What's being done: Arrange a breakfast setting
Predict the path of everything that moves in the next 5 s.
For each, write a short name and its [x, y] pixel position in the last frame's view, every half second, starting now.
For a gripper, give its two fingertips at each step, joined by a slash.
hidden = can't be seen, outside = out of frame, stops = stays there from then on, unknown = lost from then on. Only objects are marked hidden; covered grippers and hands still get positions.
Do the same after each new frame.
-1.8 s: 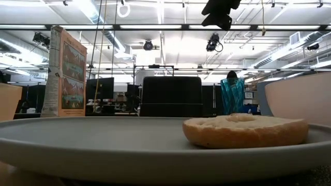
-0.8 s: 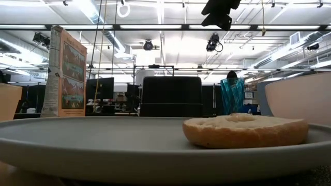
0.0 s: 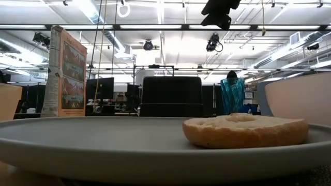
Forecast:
red apple: hidden hidden [100, 24] [158, 49] [150, 87] [146, 93] [149, 93] [146, 93] stops
robot's left gripper: outside outside outside [152, 13]/[152, 12] [146, 47]/[145, 46] [144, 51]/[140, 43] [148, 35]/[144, 18] [140, 44]/[140, 34] [134, 19]/[136, 8] [129, 13]/[131, 1] [127, 16]/[128, 5]
robot's right gripper: [203, 15]/[202, 25] [203, 15]/[202, 25] [205, 19]/[206, 28] outside/[227, 7] outside/[236, 7] outside/[236, 6] [240, 1]/[239, 11] [232, 32]/[234, 37] [224, 50]/[228, 52] [228, 63]/[233, 65] [229, 72]/[232, 74]

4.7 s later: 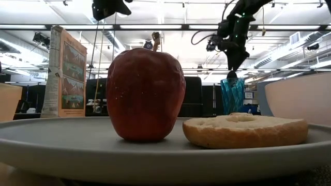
metal spoon: [232, 91] [232, 91] [231, 91] [231, 90] [235, 78] [236, 61] [221, 45] [206, 29] [216, 37] [226, 45] [235, 53]
robot's left gripper: [128, 13]/[130, 1] [126, 16]/[128, 5] [126, 17]/[128, 5] [125, 18]/[127, 7] [125, 18]/[127, 7] [126, 17]/[127, 7] [125, 17]/[126, 5] [125, 17]/[126, 5] [120, 17]/[121, 6] stops
robot's right gripper: [229, 68]/[233, 69] [228, 73]/[231, 75] [228, 74]/[229, 74] [229, 73]/[229, 74] [234, 63]/[235, 63] [240, 50]/[241, 50] [245, 35]/[246, 35] [221, 19]/[221, 19] [213, 29]/[213, 30] [213, 46]/[213, 47] [212, 48]/[211, 49]

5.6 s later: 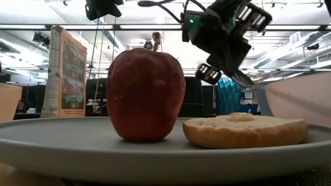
robot's left gripper: [119, 16]/[120, 6] [119, 16]/[120, 6] [122, 15]/[123, 4] [115, 8]/outside [98, 4]/[99, 0] [95, 10]/[95, 9] [90, 27]/[90, 27] [85, 48]/[85, 47] [82, 55]/[82, 54] [82, 35]/[82, 31] [80, 30]/[81, 23]
robot's right gripper: [229, 73]/[228, 75] [228, 88]/[226, 90] [224, 82]/[216, 89] [207, 42]/[205, 49] [225, 13]/[224, 20] [236, 14]/[235, 21] [246, 19]/[244, 25] [256, 25]/[254, 28] [253, 36]/[253, 38] [258, 22]/[256, 26] [261, 15]/[259, 20]

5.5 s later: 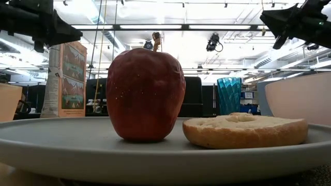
robot's left gripper: [80, 38]/[82, 35] [80, 39]/[82, 35] [80, 39]/[82, 35] [84, 28]/[84, 23] stops
robot's right gripper: [262, 13]/[261, 17] [262, 13]/[261, 16] [261, 15]/[260, 18] [258, 22]/[257, 25] stops

